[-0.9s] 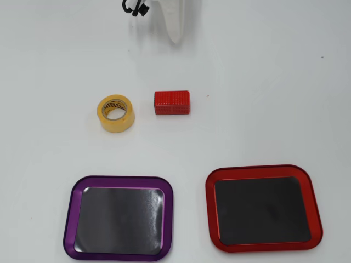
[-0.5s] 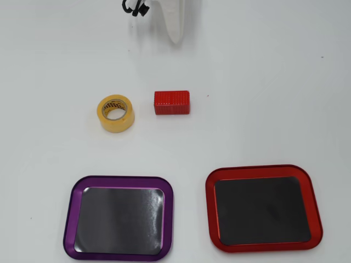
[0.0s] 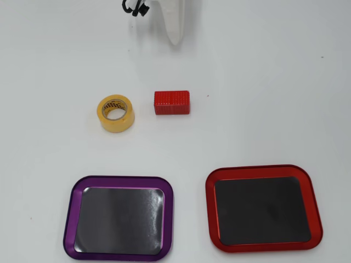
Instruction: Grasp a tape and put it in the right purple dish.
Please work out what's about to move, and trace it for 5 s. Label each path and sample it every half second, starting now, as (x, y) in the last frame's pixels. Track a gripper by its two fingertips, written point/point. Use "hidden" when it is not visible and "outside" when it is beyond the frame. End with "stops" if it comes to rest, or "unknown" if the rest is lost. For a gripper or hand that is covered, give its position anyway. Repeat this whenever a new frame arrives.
yellow tape roll: (116, 113) (116, 113) (116, 113) (116, 113) (116, 113) (116, 113) (119, 102) (131, 76) (158, 87) (143, 146) (121, 209)
white robot gripper: (175, 44)/(177, 42) (177, 49)/(178, 47) (154, 73)/(156, 66) (130, 93)/(136, 79) (108, 99)/(121, 68) (112, 104)/(124, 74) (119, 100)/(124, 86) (132, 76)/(135, 68) (158, 86)/(159, 78) (144, 146)/(146, 137) (137, 175)/(142, 159)

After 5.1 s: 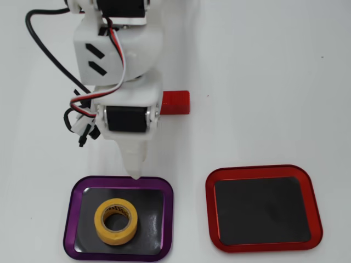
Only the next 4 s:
white robot gripper: (136, 179)/(142, 161) (131, 126)/(137, 101) (120, 13)/(129, 1) outside (155, 53)/(158, 50) (158, 50)/(161, 47) (160, 46)/(162, 44) stops

